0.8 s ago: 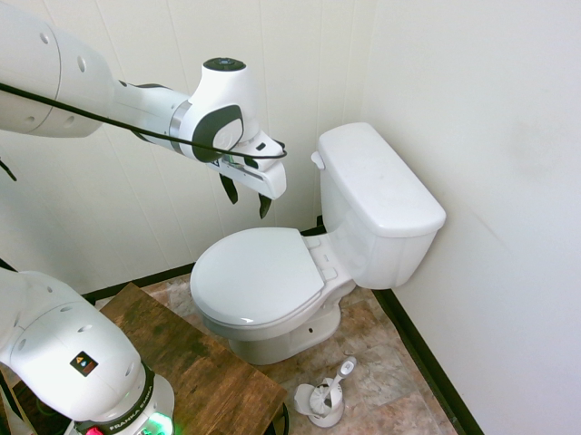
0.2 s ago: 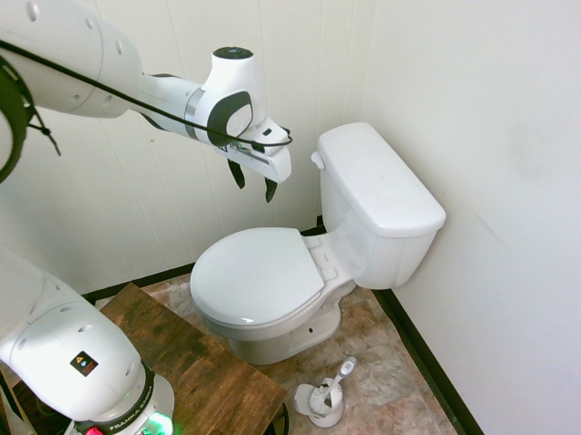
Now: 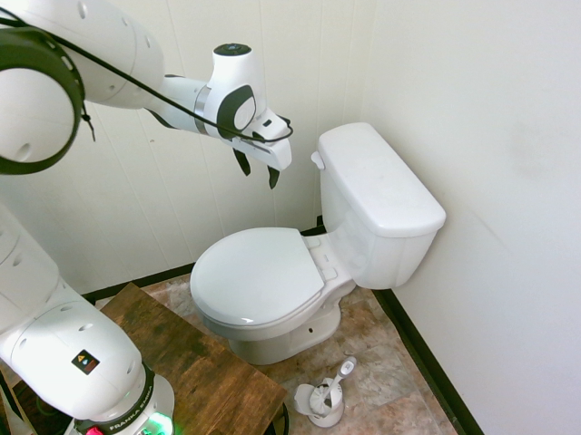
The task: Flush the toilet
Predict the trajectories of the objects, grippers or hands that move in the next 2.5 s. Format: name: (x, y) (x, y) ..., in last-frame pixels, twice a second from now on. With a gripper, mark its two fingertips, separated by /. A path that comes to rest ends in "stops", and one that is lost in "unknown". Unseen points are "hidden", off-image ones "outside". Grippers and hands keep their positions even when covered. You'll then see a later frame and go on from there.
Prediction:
robot gripper: (248, 175)/(271, 188) (272, 151)/(290, 164) (290, 150)/(300, 157) (298, 152)/(306, 157) (307, 155)/(312, 157) (315, 158)/(318, 157)

